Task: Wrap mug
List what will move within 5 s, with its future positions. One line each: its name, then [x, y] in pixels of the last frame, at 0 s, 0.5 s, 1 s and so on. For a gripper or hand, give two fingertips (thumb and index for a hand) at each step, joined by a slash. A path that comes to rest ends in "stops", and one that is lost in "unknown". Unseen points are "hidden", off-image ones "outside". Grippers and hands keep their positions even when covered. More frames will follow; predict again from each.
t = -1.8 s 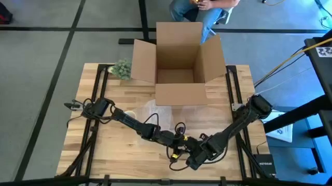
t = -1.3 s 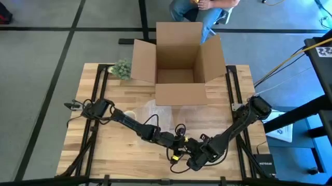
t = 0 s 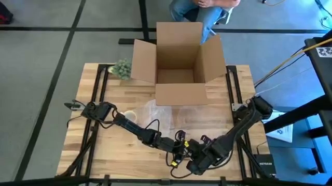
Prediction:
clear bubble wrap sheet: [200, 132] [200, 132] [200, 132] [200, 133] [200, 133] [200, 133] [201, 137] [201, 141] [201, 145] stops
left gripper: [193, 150]/[191, 157] [193, 150]/[191, 157] [193, 150]/[192, 157] [193, 150]/[192, 157] [193, 150]/[192, 157] [193, 150]/[192, 157] [193, 150]/[192, 156] [193, 150]/[192, 156] [193, 150]/[192, 156] [192, 149]/[191, 156] [184, 143]/[182, 148]
right gripper: [185, 150]/[184, 153] [187, 149]/[186, 153] [189, 149]/[188, 152] [193, 138]/[192, 141] [196, 127]/[196, 129] [200, 116]/[200, 118] [201, 126]/[200, 128] [201, 135]/[200, 137] [201, 145]/[200, 147] [200, 147]/[199, 150] [199, 148]/[198, 150]

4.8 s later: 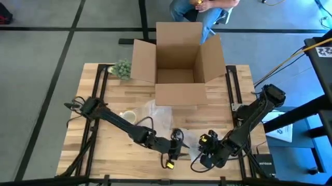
left gripper: [190, 148]/[188, 154] [175, 136]/[174, 139] [181, 140]/[180, 145] [187, 144]/[186, 150] [192, 148]/[192, 156] [193, 148]/[194, 156] stops
right gripper: [199, 148]/[198, 150] [200, 148]/[199, 150] [199, 148]/[198, 150] [199, 147]/[198, 149] [198, 147]/[197, 149] [201, 148]/[200, 150] [203, 148]/[202, 154] [202, 148]/[200, 154] [199, 147]/[197, 153] [195, 146]/[194, 152] [191, 147]/[189, 153]

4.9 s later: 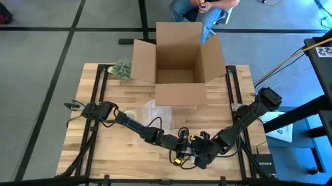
right gripper: [191, 147]/[189, 153] [191, 147]/[189, 153] [195, 146]/[194, 152] [198, 145]/[198, 150] [204, 147]/[204, 153] [206, 149]/[207, 155] [199, 150]/[200, 155] [189, 148]/[189, 153] [189, 149]/[189, 154] [191, 149]/[190, 154] [200, 148]/[200, 154]

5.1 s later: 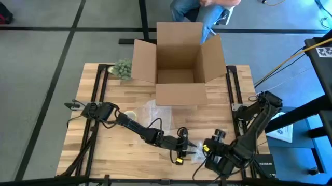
right gripper: [203, 148]/[203, 154] [191, 147]/[191, 152] [187, 147]/[186, 152] [197, 149]/[196, 154] [213, 153]/[213, 158] [210, 153]/[212, 159] [197, 152]/[202, 158] [186, 149]/[186, 154] [188, 149]/[188, 154] [193, 148]/[193, 153] [191, 149]/[190, 154]
hand on the right: [206, 1]/[205, 5] [206, 1]/[204, 4] [205, 1]/[204, 4] [206, 1]/[205, 4] [207, 1]/[206, 4] [208, 3]/[205, 8] [205, 5]/[202, 10] [205, 7]/[200, 14] [206, 5]/[202, 11] stops

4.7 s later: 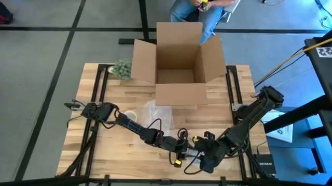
right gripper: [196, 147]/[196, 152] [187, 150]/[187, 155] [186, 149]/[185, 154] [192, 147]/[191, 152] [195, 145]/[195, 150] [188, 147]/[187, 153] [187, 148]/[186, 153] [193, 148]/[192, 153] [199, 145]/[198, 153] [189, 148]/[188, 153] [187, 148]/[186, 153]

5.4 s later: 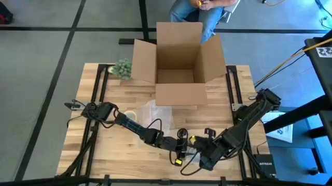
left gripper: [196, 148]/[195, 154] [196, 148]/[195, 154] [196, 148]/[195, 154] [190, 146]/[188, 152] [183, 142]/[181, 146] [184, 142]/[182, 145] [186, 146]/[184, 148] [187, 147]/[186, 150] [186, 141]/[185, 143] [186, 140]/[184, 144] [187, 140]/[184, 147]

